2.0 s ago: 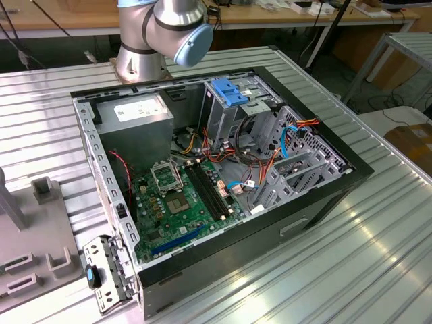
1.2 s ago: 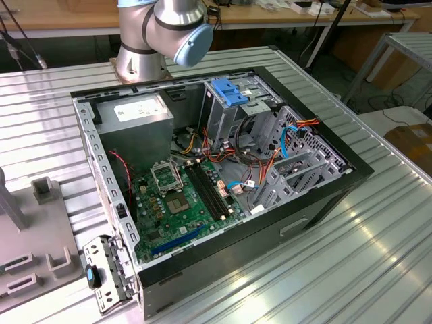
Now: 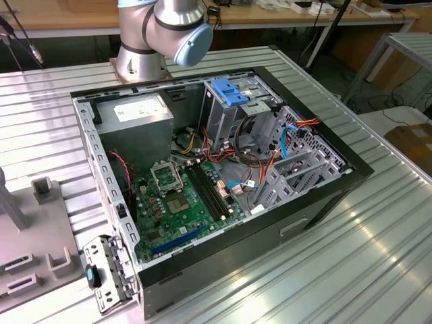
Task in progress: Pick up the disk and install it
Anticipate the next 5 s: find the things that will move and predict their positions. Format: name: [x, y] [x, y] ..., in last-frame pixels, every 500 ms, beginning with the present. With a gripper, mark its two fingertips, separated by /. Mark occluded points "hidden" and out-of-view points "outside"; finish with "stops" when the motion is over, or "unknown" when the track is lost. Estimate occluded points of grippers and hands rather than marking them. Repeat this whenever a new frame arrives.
hard disk in blue caddy: hidden hidden hidden hidden hidden hidden [3, 64] [8, 55] [12, 45] [17, 36] [26, 32]

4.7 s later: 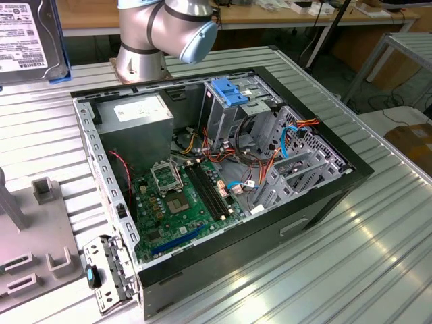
hard disk in blue caddy: [19, 32] [30, 32] [42, 31] [54, 30] [69, 29] [84, 29] [91, 28] [93, 28] [95, 28] [103, 28] [115, 27]

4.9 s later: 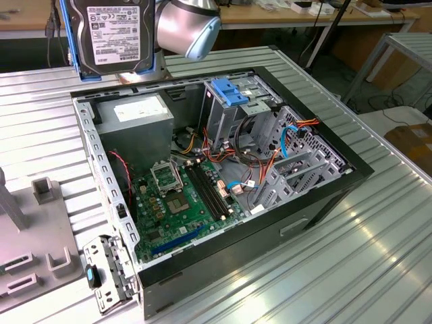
hard disk in blue caddy: [111, 27] [128, 26] [145, 24] [162, 23] [166, 23] [167, 23] [167, 23] [171, 26] [178, 32] [189, 41] [198, 50]
gripper: outside outside outside outside outside outside outside outside outside/[166, 8] [168, 10]/[177, 21] [175, 18]/[185, 30]

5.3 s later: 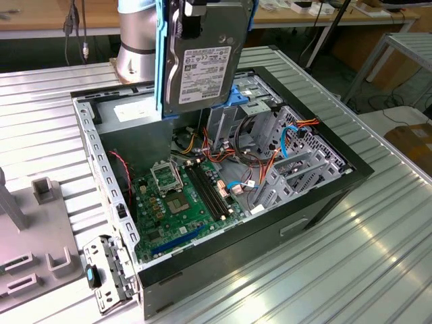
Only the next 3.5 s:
hard disk in blue caddy: [203, 55] [213, 67] [219, 73] [222, 75] [236, 72] [250, 69] [253, 69] [254, 69]
gripper: [181, 25]/[192, 37] [189, 35]/[201, 48] [197, 44]/[210, 58] [198, 44]/[211, 58] [212, 43]/[225, 56] [230, 41]/[243, 54] [234, 41]/[248, 54] [235, 41]/[248, 54]

